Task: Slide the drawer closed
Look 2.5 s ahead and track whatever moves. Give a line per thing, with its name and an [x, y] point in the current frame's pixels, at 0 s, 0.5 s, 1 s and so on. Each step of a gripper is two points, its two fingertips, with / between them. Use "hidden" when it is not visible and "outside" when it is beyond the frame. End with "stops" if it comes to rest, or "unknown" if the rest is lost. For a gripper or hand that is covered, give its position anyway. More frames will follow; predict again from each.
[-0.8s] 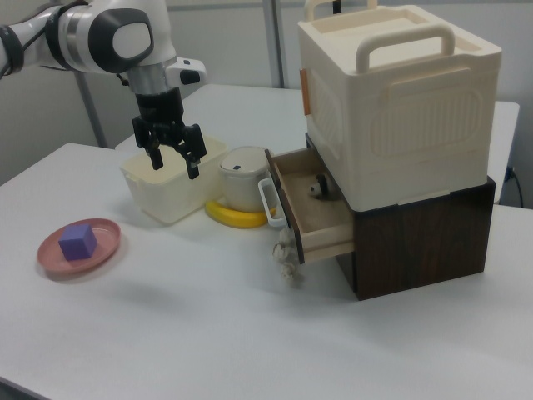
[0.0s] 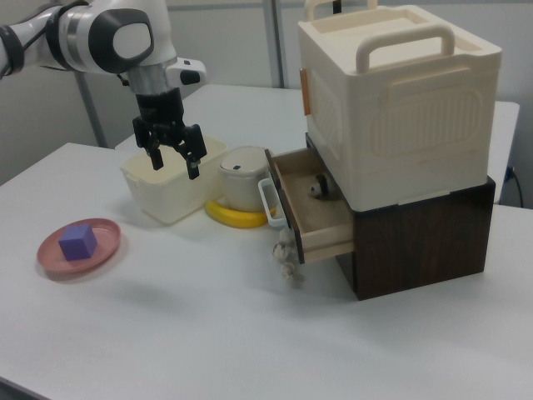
wooden drawer with white handle: [316, 202] [316, 202] [327, 200] [347, 197] [363, 193] [363, 193]
gripper: [194, 177]/[161, 169] [186, 182]/[171, 176] [209, 204]/[208, 204] [262, 208]/[262, 208] [308, 197]/[308, 197] [284, 183]/[279, 178]

